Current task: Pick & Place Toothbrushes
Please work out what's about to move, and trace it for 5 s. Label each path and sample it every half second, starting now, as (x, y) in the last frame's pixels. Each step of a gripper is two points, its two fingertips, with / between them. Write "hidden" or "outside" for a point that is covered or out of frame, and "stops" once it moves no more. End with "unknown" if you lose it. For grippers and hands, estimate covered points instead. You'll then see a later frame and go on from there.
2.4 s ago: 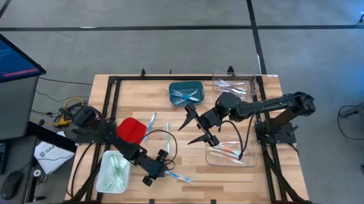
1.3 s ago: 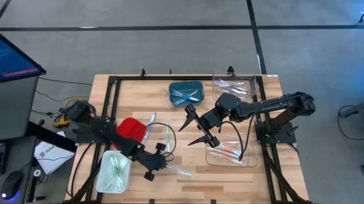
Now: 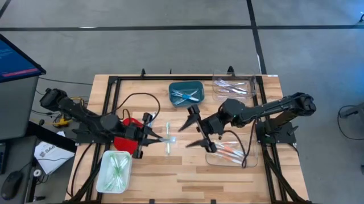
blue toothbrush: (167, 140) (168, 131) (170, 129) (172, 117) (172, 117) (173, 112) (175, 100) (178, 95) (181, 95) (184, 94) (187, 94)
robot's left gripper: (163, 140)/(163, 141) (164, 133)/(164, 133) (166, 129)/(166, 130) (168, 120)/(168, 121) (168, 119)/(168, 120) (168, 119)/(168, 121) (170, 111)/(171, 119) (159, 110)/(162, 118) (157, 123)/(157, 131) (156, 128)/(156, 135) (156, 128)/(156, 135)
robot's right gripper: (186, 147)/(179, 133) (175, 139)/(170, 123) (171, 135)/(167, 120) (170, 130)/(166, 115) (168, 124)/(166, 111) (166, 119)/(166, 118) (166, 107)/(166, 107) (173, 82)/(174, 82) (181, 80)/(182, 80) (188, 90)/(189, 90) (191, 92)/(191, 92)

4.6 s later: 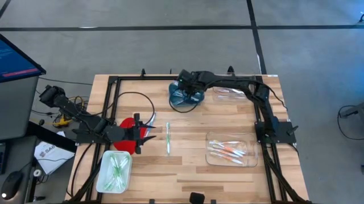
robot's left gripper: (156, 128)/(156, 135) (156, 128)/(156, 135) (156, 128)/(156, 135) (156, 129)/(156, 136) (156, 132)/(156, 139) (156, 133)/(155, 140) (156, 134)/(155, 141) (156, 131)/(156, 138) (154, 118)/(155, 124) (149, 119)/(152, 124) (150, 121)/(153, 126)
robot's right gripper: (189, 90)/(189, 90) (191, 92)/(191, 91) (186, 92)/(188, 86) (179, 90)/(182, 82) (179, 115)/(180, 107) (166, 135)/(166, 125) (169, 145)/(168, 135) (174, 123)/(175, 113) (176, 117)/(178, 108) stops

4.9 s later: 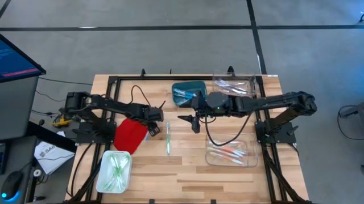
blue toothbrush: (150, 126) (149, 126) (150, 125) (155, 121) (164, 102) (182, 92) (187, 89) (184, 93) (184, 96) stops
robot's left gripper: (150, 120)/(153, 125) (151, 123)/(152, 125) (154, 120)/(154, 121) (158, 123)/(158, 123) (169, 100)/(169, 101) (191, 84)/(191, 84) (189, 88)/(189, 88) (186, 92)/(186, 92) (185, 89)/(185, 93) (187, 84)/(187, 91) (177, 102)/(177, 109)
robot's right gripper: (178, 117)/(180, 107) (178, 117)/(180, 107) (179, 116)/(181, 106) (177, 115)/(179, 106) (185, 120)/(186, 110) (187, 125)/(188, 114) (190, 126)/(190, 116) (189, 123)/(190, 113) (189, 123)/(190, 113) (190, 123)/(190, 113) (190, 126)/(190, 116)

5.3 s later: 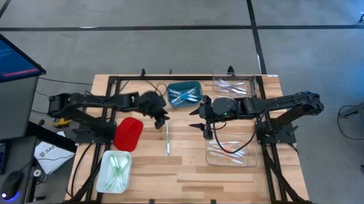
green toothbrush: (168, 138) (168, 138) (169, 138) (169, 138) (168, 138) (168, 138) (169, 138) (168, 137) (166, 138) (160, 136) (147, 144)
robot's left gripper: (168, 114)/(170, 119) (167, 131)/(169, 133) (169, 137)/(171, 141) (166, 138)/(168, 142) (165, 135)/(167, 140) (171, 138)/(167, 144) (171, 135)/(167, 141) (169, 138)/(166, 143) (166, 142)/(166, 142) (169, 133)/(169, 134) (149, 139)/(149, 139)
robot's right gripper: (189, 125)/(190, 115) (189, 125)/(189, 115) (188, 125)/(188, 115) (188, 125)/(189, 115) (188, 125)/(188, 115) (188, 125)/(188, 115) (188, 126)/(188, 115) (188, 126)/(188, 115) (188, 126)/(188, 115) (187, 124)/(188, 114) (185, 104)/(187, 94)

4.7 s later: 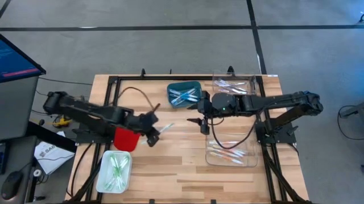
green toothbrush: (158, 133) (139, 151) (130, 154) (121, 157) (118, 161) (115, 166) (115, 170) stops
robot's left gripper: (160, 133)/(160, 133) (143, 145)/(143, 145) (126, 154)/(126, 154) (119, 160)/(119, 160) (110, 162)/(111, 162) (112, 166)/(112, 166) (115, 170)/(115, 170) (117, 170)/(117, 170) (115, 169)/(117, 171) (112, 167)/(120, 172) (126, 156)/(132, 162)
robot's right gripper: (187, 120)/(188, 110) (185, 94)/(188, 85) (176, 72)/(180, 64) (173, 68)/(178, 60) (173, 69)/(177, 61) (171, 72)/(176, 64) (171, 73)/(176, 65) (171, 73)/(176, 65) (171, 74)/(176, 66) (171, 74)/(176, 66) (171, 79)/(176, 71)

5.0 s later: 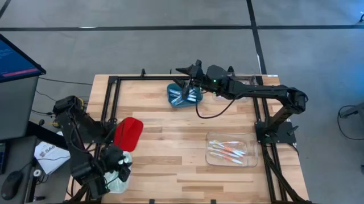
clear container of orange toothbrushes: (231, 150) (231, 150) (231, 150) (231, 150) (231, 150) (231, 150) (231, 150) (231, 150) (239, 151) (243, 152) (244, 152)
robot's left gripper: (125, 158)/(131, 163) (137, 144)/(141, 152) (141, 133)/(145, 139) (139, 125)/(139, 125) (143, 131)/(143, 131) (147, 135)/(147, 135) (147, 135)/(147, 135) (147, 139)/(147, 139) (147, 139)/(147, 139) (148, 141)/(148, 141) (149, 142)/(149, 142)
robot's right gripper: (171, 78)/(176, 70) (178, 96)/(181, 87) (201, 102)/(205, 94) (213, 115)/(215, 107) (221, 115)/(222, 114) (227, 120)/(227, 120) (209, 119)/(209, 119) (198, 136)/(198, 136) (205, 142)/(205, 142) (211, 150)/(211, 150) (194, 143)/(194, 143)

